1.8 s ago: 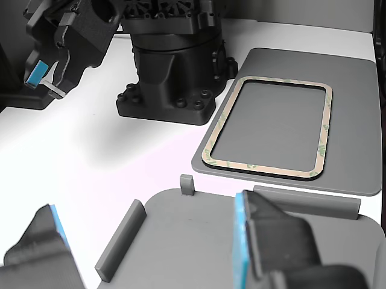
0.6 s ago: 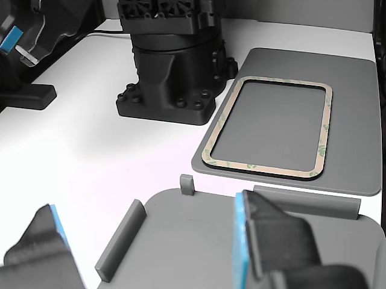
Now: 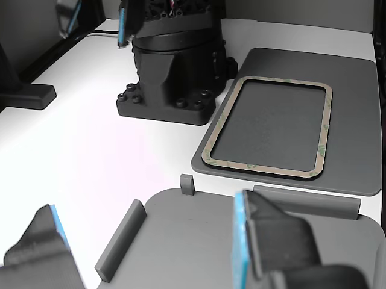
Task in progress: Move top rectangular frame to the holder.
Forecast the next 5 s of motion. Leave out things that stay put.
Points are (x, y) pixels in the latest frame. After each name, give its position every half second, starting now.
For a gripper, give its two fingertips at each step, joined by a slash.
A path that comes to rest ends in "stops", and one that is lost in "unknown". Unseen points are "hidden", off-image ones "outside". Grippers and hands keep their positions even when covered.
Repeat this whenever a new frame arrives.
rectangular frame with adhesive backing: (273, 125) (273, 125) (273, 125) (273, 125) (273, 125) (273, 125) (273, 125) (273, 125) (279, 112) (287, 97) (299, 83)
left gripper: (65, 37)/(122, 46) (178, 81)/(216, 79) (243, 120)/(268, 106) (261, 142)/(279, 123) (267, 157)/(282, 137) (274, 172)/(284, 152) (276, 178)/(283, 161) (276, 179)/(280, 167) (277, 163)/(282, 154) (279, 144)/(284, 135) (248, 115)/(260, 109)

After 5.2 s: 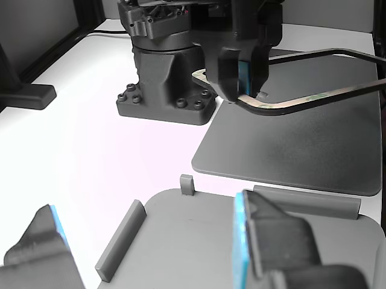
rectangular frame with adhesive backing: (304, 78) (278, 143) (252, 208) (251, 222) (251, 235) (251, 249) (251, 250) (251, 251) (250, 253) (250, 255) (251, 261)
left gripper: (232, 102)/(248, 97) (161, 152)/(176, 153) (89, 202)/(104, 208) (93, 217)/(109, 224) (97, 233)/(113, 239) (101, 248)/(117, 254) (101, 250)/(117, 256) (102, 252)/(118, 257) (102, 253)/(118, 258) (103, 254)/(119, 260) (106, 259)/(122, 265)

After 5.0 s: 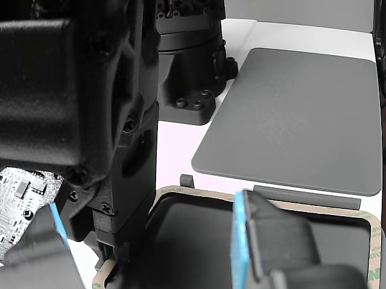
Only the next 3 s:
left gripper: (106, 259)/(122, 265) (74, 219)/(103, 231) (42, 178)/(84, 198) (15, 108)/(51, 128) (3, 23)/(12, 36) (18, 55)/(36, 67) (33, 87)/(60, 98)

